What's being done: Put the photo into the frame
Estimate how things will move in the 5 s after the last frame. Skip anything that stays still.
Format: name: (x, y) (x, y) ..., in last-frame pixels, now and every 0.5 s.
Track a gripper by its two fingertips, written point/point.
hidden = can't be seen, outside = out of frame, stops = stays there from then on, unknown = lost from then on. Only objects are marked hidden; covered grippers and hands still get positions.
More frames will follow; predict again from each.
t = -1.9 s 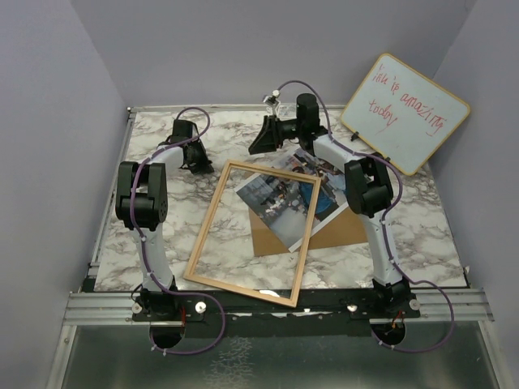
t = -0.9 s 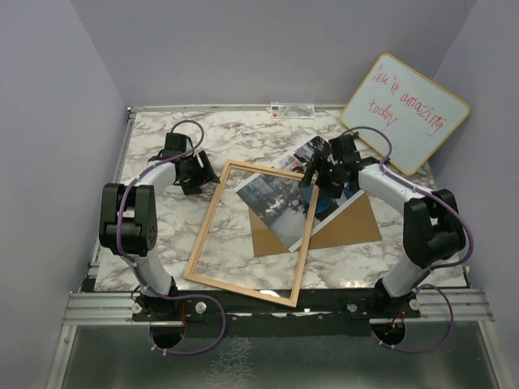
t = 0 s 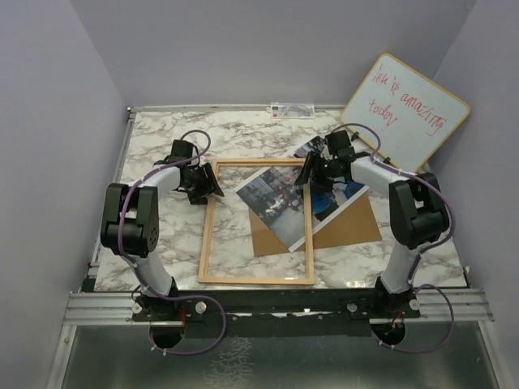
wooden picture frame: (259, 220) (262, 214) (264, 212) (269, 213) (272, 213) (272, 213) (274, 214) (275, 214) (274, 213) (273, 213) (272, 209)
robot's left gripper: (211, 202)/(224, 194) (212, 201)/(228, 192) (210, 215)/(226, 206) (220, 226)/(232, 218) (222, 227)/(230, 221) (222, 227)/(230, 221) (225, 228)/(232, 222) (225, 228)/(232, 223) (222, 223)/(228, 219) (223, 220)/(229, 216) (222, 215)/(228, 211)
robot's right gripper: (295, 184)/(308, 190) (295, 167)/(313, 174) (313, 214)/(327, 220) (312, 235)/(324, 241) (319, 234)/(332, 239) (320, 234)/(332, 238) (312, 238)/(324, 243) (313, 228)/(326, 232) (326, 211)/(337, 213) (321, 210)/(330, 211) (315, 212)/(324, 213)

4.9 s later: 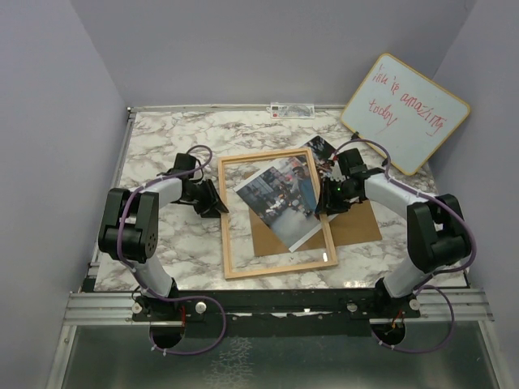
wooden picture frame: (272, 211) (266, 194) (261, 180) (256, 171) (252, 163) (246, 159) (242, 157) (248, 168) (256, 181) (264, 192) (269, 193)
robot's left gripper: (222, 215)/(228, 211) (218, 206)/(225, 202) (220, 196)/(226, 192) (224, 190)/(230, 186) (224, 189)/(229, 186) (223, 189)/(228, 186) (217, 189)/(223, 186) (209, 188)/(215, 187) (210, 189)/(215, 187) (217, 189)/(221, 188) (221, 195)/(225, 194)
robot's right gripper: (315, 212)/(324, 213) (308, 187)/(316, 189) (300, 163)/(306, 163) (294, 156)/(298, 154) (278, 146)/(282, 143) (265, 137)/(269, 135) (259, 134)/(264, 133) (277, 143)/(284, 144) (299, 189)/(307, 191) (309, 191)/(323, 195) (298, 188)/(313, 189)

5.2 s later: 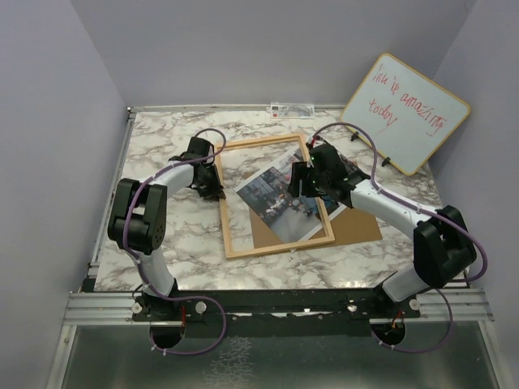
robot's left gripper: (221, 198)/(225, 197) (220, 193)/(224, 191) (220, 191)/(224, 189) (219, 192)/(223, 190) (219, 192)/(223, 191) (219, 193)/(223, 191) (219, 193)/(223, 191) (219, 193)/(223, 191) (216, 187)/(220, 185) (199, 178)/(220, 170) (219, 203)/(238, 187)
robot's right gripper: (289, 190)/(306, 189) (246, 219)/(260, 204) (234, 248)/(240, 225) (235, 234)/(242, 217) (236, 242)/(244, 223) (236, 241)/(242, 224) (239, 229)/(241, 225) (240, 230)/(241, 229) (247, 219)/(247, 219) (255, 208)/(255, 208) (254, 207)/(254, 207)

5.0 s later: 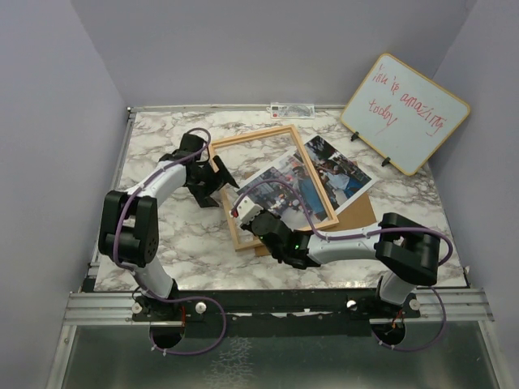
wooden picture frame: (269, 187) (267, 188) (268, 186) (260, 192) (251, 193) (255, 190) (255, 199) stops
robot's left gripper: (220, 203)/(238, 187) (237, 195)/(240, 188) (239, 186)/(239, 186) (236, 177)/(236, 177) (232, 176)/(232, 176) (230, 176)/(230, 176) (222, 206)/(222, 206) (216, 207)/(229, 200) (218, 197)/(226, 190) (221, 183)/(221, 183) (225, 185)/(225, 185)
robot's right gripper: (254, 207)/(254, 207) (248, 203)/(248, 203) (242, 207)/(258, 191) (263, 177)/(287, 165) (289, 183)/(311, 181) (296, 204)/(307, 203) (299, 209)/(307, 208) (299, 208)/(307, 208) (299, 207)/(307, 207) (296, 204)/(305, 203) (295, 190)/(306, 191)

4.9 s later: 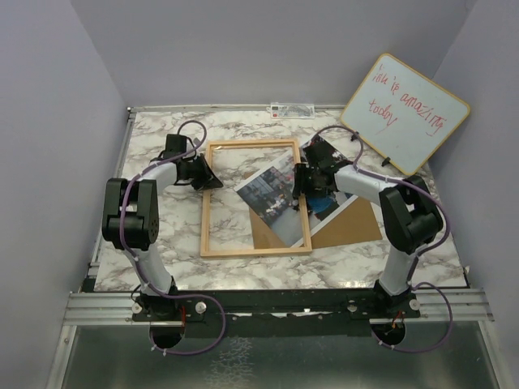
robot's left gripper: (222, 184)/(222, 184) (226, 185)/(226, 185) (226, 183)/(227, 183) (225, 179)/(225, 179) (226, 180)/(226, 180) (227, 182)/(228, 182) (219, 192)/(224, 190) (207, 194)/(219, 189) (201, 191)/(212, 188) stops

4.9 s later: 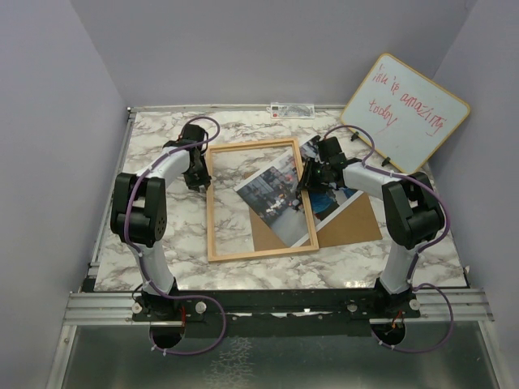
wooden picture frame: (258, 199) (258, 199) (258, 199) (255, 199) (251, 197) (248, 195) (251, 193) (257, 185) stops
robot's left gripper: (201, 190)/(207, 188) (202, 190)/(210, 188) (200, 191)/(210, 188) (199, 191)/(210, 188) (192, 187)/(203, 185) (194, 186)/(202, 185) (198, 185)/(206, 183) (206, 183)/(213, 181) (207, 183)/(214, 181) (208, 182)/(214, 180) (197, 190)/(205, 188)
robot's right gripper: (298, 188)/(306, 191) (298, 188)/(307, 191) (297, 188)/(306, 190) (295, 186)/(305, 190) (289, 184)/(296, 189) (285, 178)/(293, 187) (281, 172)/(287, 183) (280, 169)/(280, 173) (283, 166)/(281, 175) (282, 167)/(284, 173) (283, 176)/(285, 179)

